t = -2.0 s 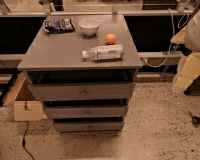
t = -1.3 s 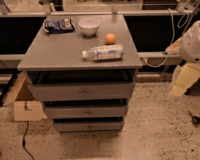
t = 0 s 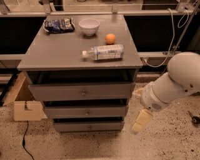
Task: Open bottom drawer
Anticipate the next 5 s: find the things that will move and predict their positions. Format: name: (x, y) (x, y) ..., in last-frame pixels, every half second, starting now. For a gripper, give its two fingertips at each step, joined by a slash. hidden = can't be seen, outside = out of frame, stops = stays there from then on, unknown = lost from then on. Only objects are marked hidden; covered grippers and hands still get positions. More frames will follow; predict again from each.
robot gripper with yellow fingers: (132, 93)/(134, 132) (124, 103)/(125, 138) (116, 112)/(117, 143) (115, 116)/(116, 146) (116, 118)/(118, 147) (116, 122)/(117, 149) (114, 124)/(115, 148) (114, 123)/(114, 147) (112, 120)/(114, 143) (112, 119)/(114, 142) (112, 118)/(114, 141)

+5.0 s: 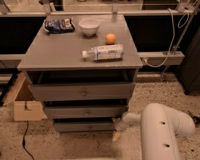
gray wooden drawer with knob: (89, 125) (89, 125) (89, 125) (89, 129) (88, 132) (88, 132) (88, 132) (88, 134) (88, 135) (88, 137) (88, 138)
robot gripper with yellow fingers: (112, 118)/(114, 141) (111, 118)/(112, 140) (110, 118)/(111, 139) (111, 126)/(111, 140) (111, 134)/(112, 142) (110, 130)/(112, 147) (108, 127)/(112, 152) (108, 133)/(111, 153) (108, 139)/(110, 153) (109, 141)/(110, 153) (109, 144)/(110, 153)

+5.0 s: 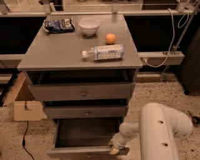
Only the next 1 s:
robot gripper with yellow fingers: (109, 144)/(110, 153) (110, 142)/(113, 156) (114, 134)/(119, 159)

